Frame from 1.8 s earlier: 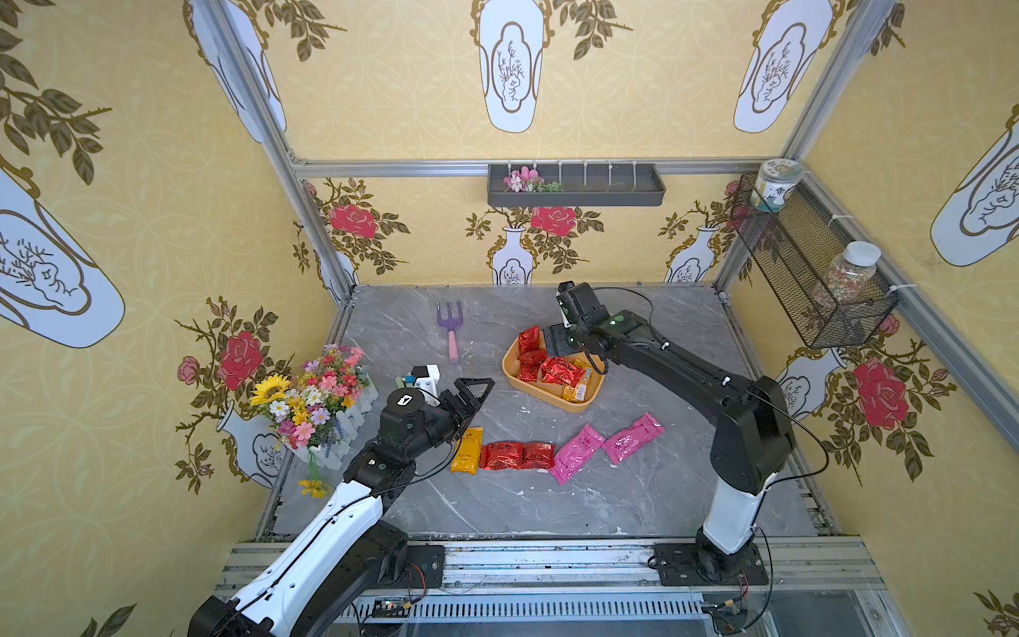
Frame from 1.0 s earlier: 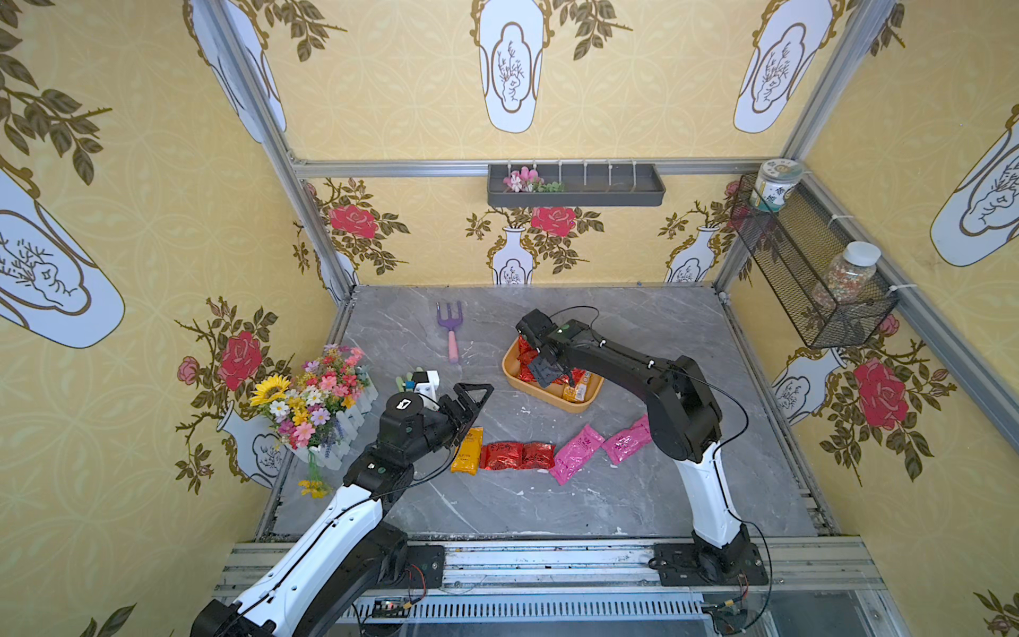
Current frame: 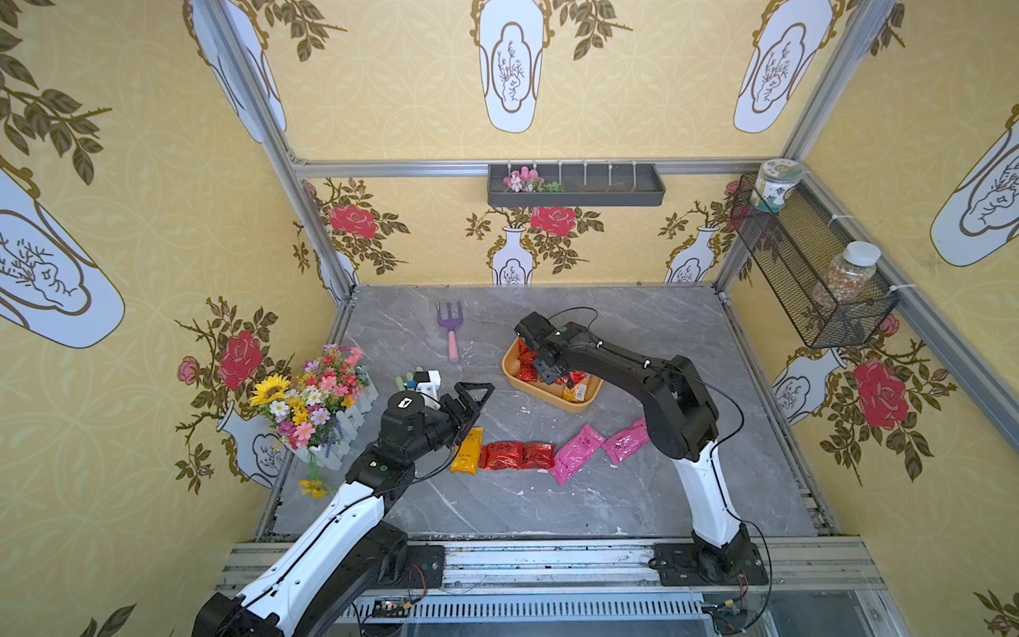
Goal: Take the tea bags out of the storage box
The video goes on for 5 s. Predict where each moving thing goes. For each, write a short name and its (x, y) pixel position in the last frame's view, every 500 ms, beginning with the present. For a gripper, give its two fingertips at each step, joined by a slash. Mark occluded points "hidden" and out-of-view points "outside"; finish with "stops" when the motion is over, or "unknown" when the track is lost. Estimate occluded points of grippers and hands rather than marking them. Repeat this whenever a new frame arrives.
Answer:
red tea bag: (564, 376) (582, 369) (628, 372) (647, 383) (650, 394) (650, 397) (650, 395) hidden hidden hidden hidden
robot's left gripper: (478, 412)/(492, 387) (491, 405)/(506, 382) (537, 394)/(556, 374) (568, 398)/(588, 381) (560, 406)/(579, 389) (543, 401)/(560, 383) (493, 391)/(509, 368) (474, 403)/(489, 379) (468, 418)/(482, 392) stops
robot's right gripper: (552, 371)/(570, 358) (565, 363)/(584, 352) (614, 357)/(634, 353) (636, 374)/(655, 373) (638, 391)/(658, 392) (635, 382)/(668, 385) (599, 342)/(631, 341) (545, 339)/(569, 336) (515, 335)/(545, 329) stops

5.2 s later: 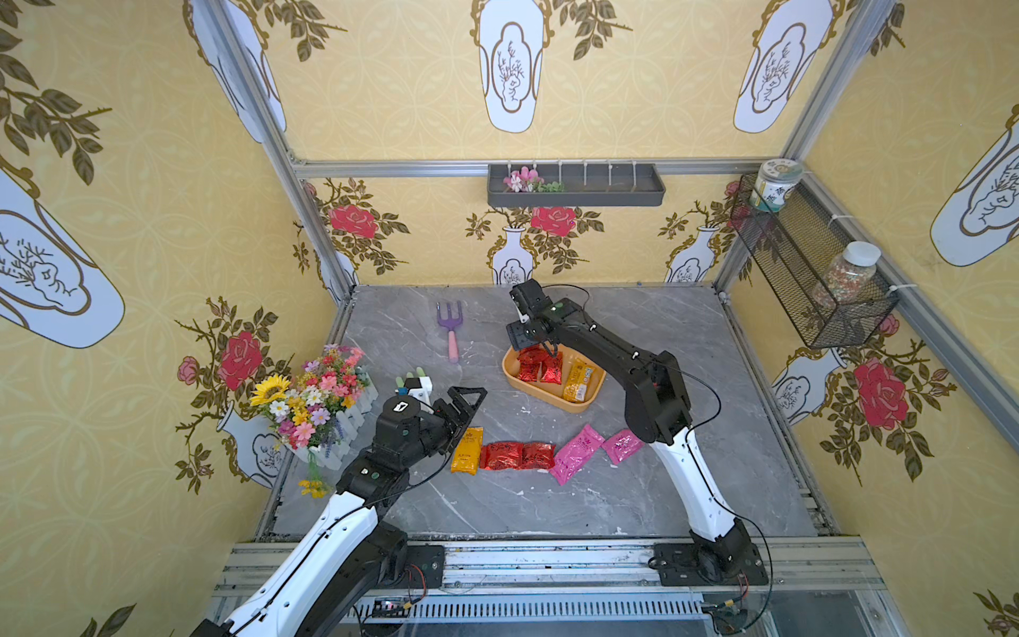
red tea bag: hidden hidden hidden hidden hidden (586, 399) (555, 435) (507, 418) (499, 412) stops
robot's left gripper: (470, 418)/(485, 391) (470, 418)/(486, 391) (470, 417)/(485, 391) (473, 411)/(488, 384) (501, 408)/(518, 385) (510, 403)/(526, 380) (489, 406)/(504, 383) (437, 417)/(450, 392) (430, 427)/(445, 400) (430, 430)/(445, 402) (434, 418)/(451, 389)
robot's right gripper: (514, 338)/(539, 329) (517, 338)/(537, 331) (520, 338)/(537, 332) (524, 323)/(542, 318) (552, 335)/(571, 331) (586, 386)/(604, 381) (548, 433)/(565, 424) (492, 408)/(507, 397) (485, 405)/(500, 393) (476, 408)/(497, 394) (468, 371)/(493, 360)

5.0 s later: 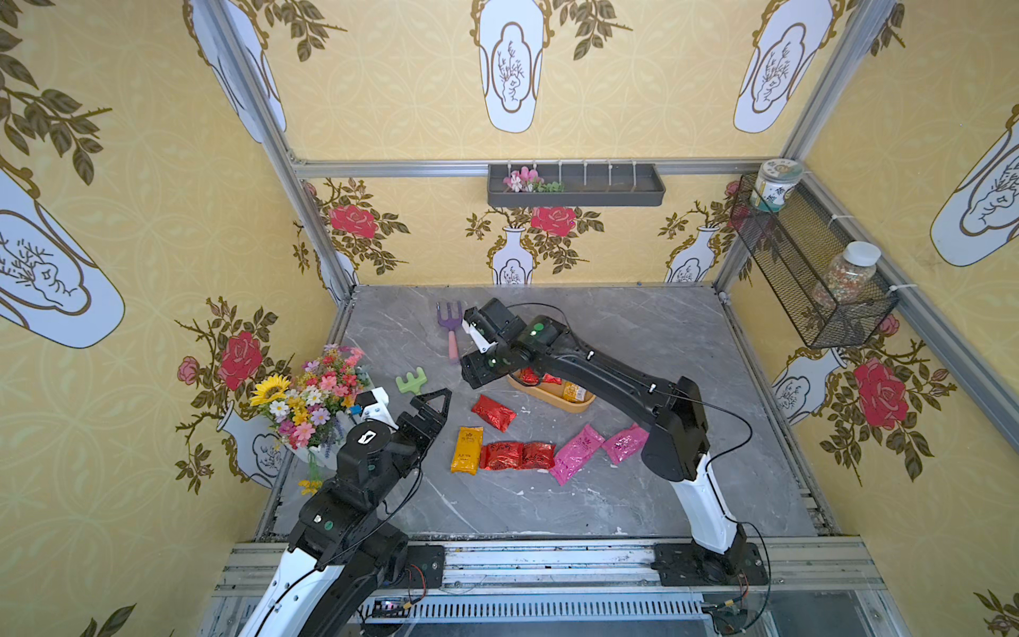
red tea bag: hidden (533, 358) (533, 358) (533, 358) (533, 358) (533, 358) (537, 353) (555, 340) (623, 338) (633, 348) (632, 353)
robot's left gripper: (433, 420)/(449, 391) (469, 393)/(488, 366) (488, 403)/(505, 378) (483, 404)/(499, 379) (480, 405)/(497, 380) (479, 405)/(495, 380) (476, 407)/(493, 382) (480, 405)/(498, 380) (499, 402)/(517, 378) stops
robot's right gripper: (465, 375)/(492, 363) (527, 334)/(547, 332) (546, 349)/(563, 356) (540, 336)/(550, 348) (546, 341)/(554, 354) (541, 350)/(548, 361) (542, 355)/(543, 356) (560, 348)/(561, 349) (641, 348)/(641, 349) (646, 351)/(646, 352) (645, 361)/(646, 365)

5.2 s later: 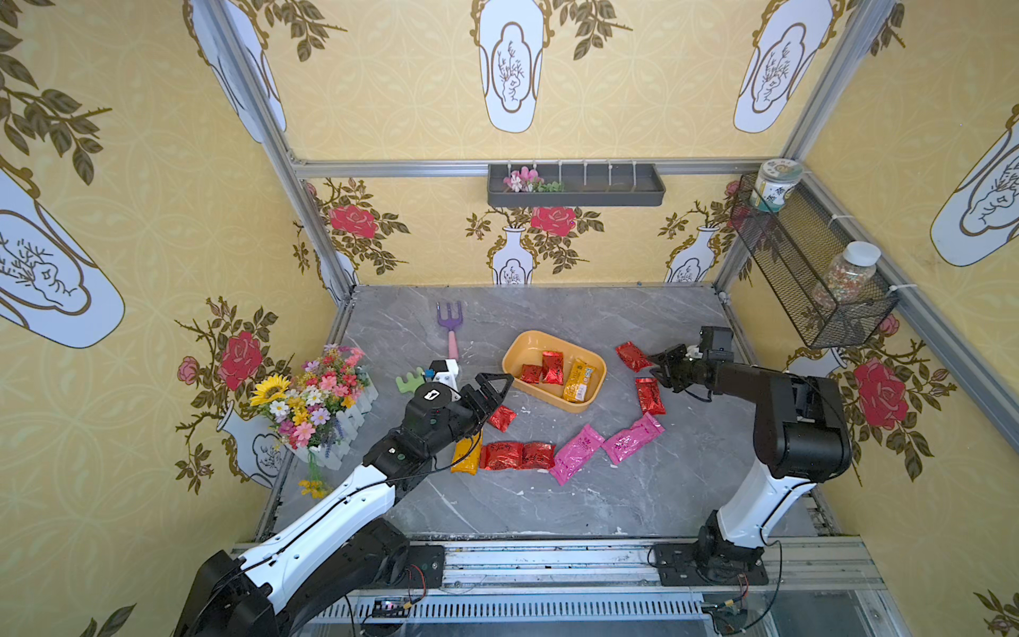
red tea bag: (553, 368) (553, 368) (553, 368) (553, 368) (553, 368) (553, 368) (556, 350) (626, 358) (668, 363) stops
robot's left gripper: (494, 401)/(512, 378) (486, 388)/(509, 365) (458, 388)/(483, 364) (463, 383)/(486, 358) (464, 396)/(487, 373) (464, 396)/(486, 372) (470, 393)/(491, 370) (493, 388)/(516, 367) (498, 387)/(519, 366) (498, 387)/(520, 367) (509, 362)/(536, 347)
robot's right gripper: (647, 358)/(651, 370) (614, 337)/(637, 352) (541, 349)/(571, 351) (537, 360)/(564, 361) (542, 363)/(567, 365) (544, 365)/(562, 366) (547, 341)/(566, 343) (631, 344)/(649, 350) (664, 357)/(683, 361) (663, 360)/(689, 364) (645, 335)/(675, 342)

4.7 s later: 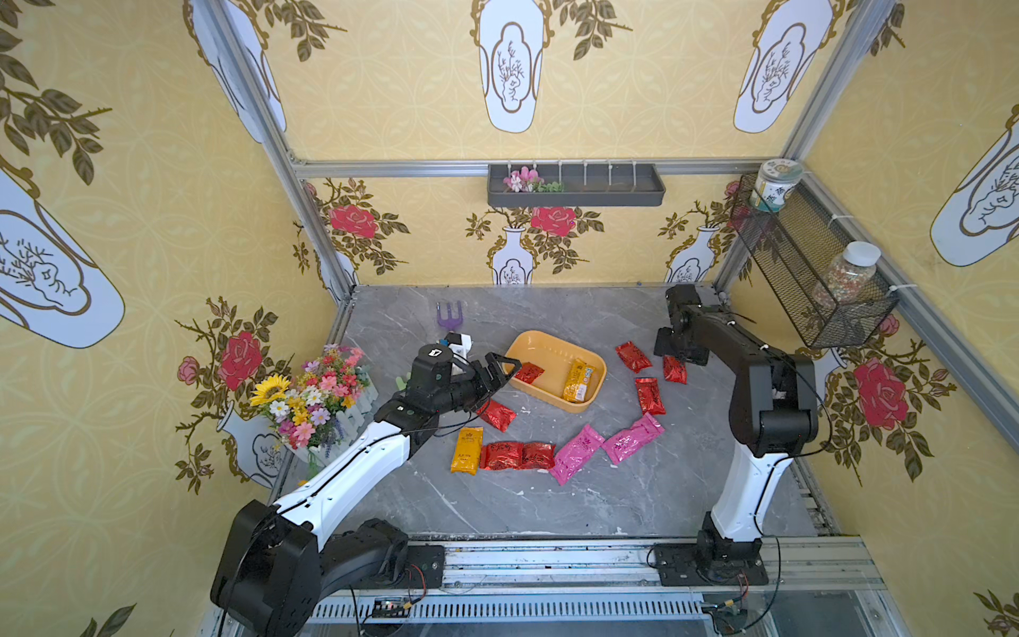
yellow tea bag: (578, 382) (578, 382) (578, 382) (578, 382) (578, 382) (578, 382) (578, 382) (578, 382) (578, 380) (578, 374) (552, 359)
robot's left gripper: (498, 383)/(520, 363) (520, 359)/(552, 349) (546, 360)/(582, 363) (557, 372)/(592, 380) (563, 371)/(596, 379) (562, 375)/(590, 383) (569, 366)/(593, 372) (565, 369)/(596, 376) (566, 376)/(588, 381) (569, 367)/(590, 372) (552, 338)/(574, 341)
robot's right gripper: (665, 352)/(694, 358) (634, 332)/(664, 341) (642, 372)/(671, 384) (644, 395)/(672, 405) (640, 405)/(668, 416) (639, 405)/(666, 416) (639, 403)/(667, 414) (640, 403)/(667, 413) (638, 402)/(666, 413) (638, 402)/(665, 413) (625, 390)/(651, 400)

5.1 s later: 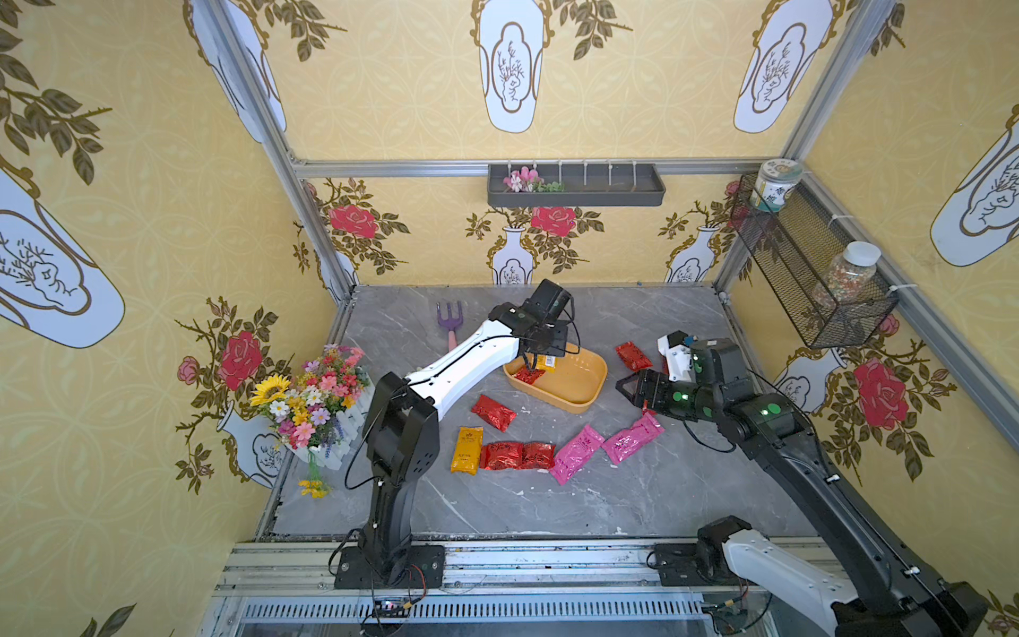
yellow tea bag: (546, 355) (477, 396) (460, 403) stops
robot's left gripper: (537, 340)/(560, 342) (460, 387)/(481, 382) (447, 396)/(466, 389) (444, 395)/(471, 384) (439, 370)/(471, 354) (455, 391)/(484, 373) (477, 418)/(503, 399) (470, 430)/(494, 410) stops
robot's right gripper: (616, 385)/(642, 394) (554, 394)/(580, 394) (553, 400)/(579, 401) (549, 390)/(578, 389) (534, 364)/(566, 359) (526, 351)/(556, 346) (524, 357)/(553, 350) (520, 372)/(548, 362) (523, 384)/(549, 372) (526, 381)/(554, 371) (519, 365)/(550, 368)

